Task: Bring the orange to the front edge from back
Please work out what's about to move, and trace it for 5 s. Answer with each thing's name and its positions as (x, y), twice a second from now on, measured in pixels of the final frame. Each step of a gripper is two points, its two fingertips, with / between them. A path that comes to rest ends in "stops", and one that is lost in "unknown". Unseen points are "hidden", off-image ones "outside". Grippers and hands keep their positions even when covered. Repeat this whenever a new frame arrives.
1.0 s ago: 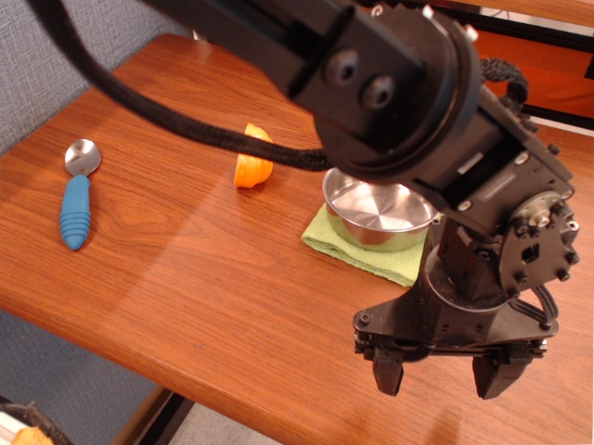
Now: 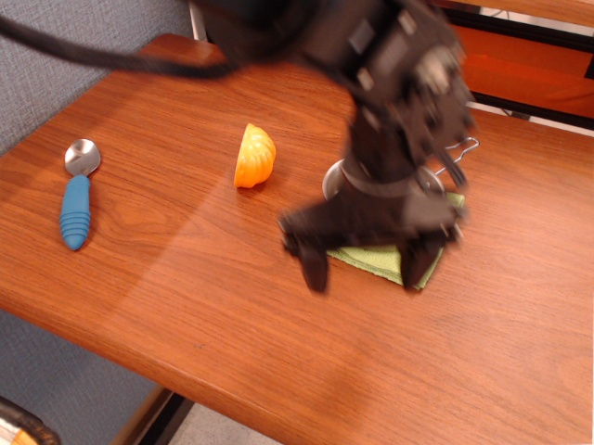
orange toy half: (254, 157) (254, 157) (254, 157) (254, 157) (254, 157) (253, 159) (239, 166) (220, 196) (242, 286) (252, 299) (263, 311)
black robot gripper: (318, 291)/(410, 286) (275, 215)/(356, 209) (234, 159)/(305, 153) (232, 164)/(298, 161) (230, 174)/(292, 173) (230, 176)/(280, 176) (215, 183)/(262, 182) (193, 215)/(246, 211) (213, 308)/(272, 299) (220, 326)/(285, 315) (228, 344)/(298, 332)

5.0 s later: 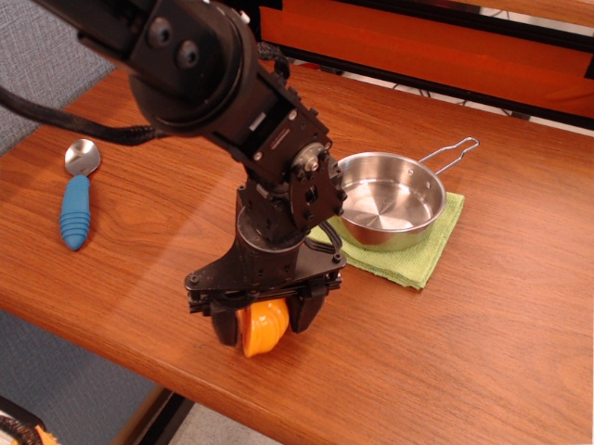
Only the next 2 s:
black robot gripper: (228, 344)/(298, 332) (244, 321)/(326, 313) (305, 281)/(394, 284) (359, 261)/(446, 270) (412, 240)/(497, 256)

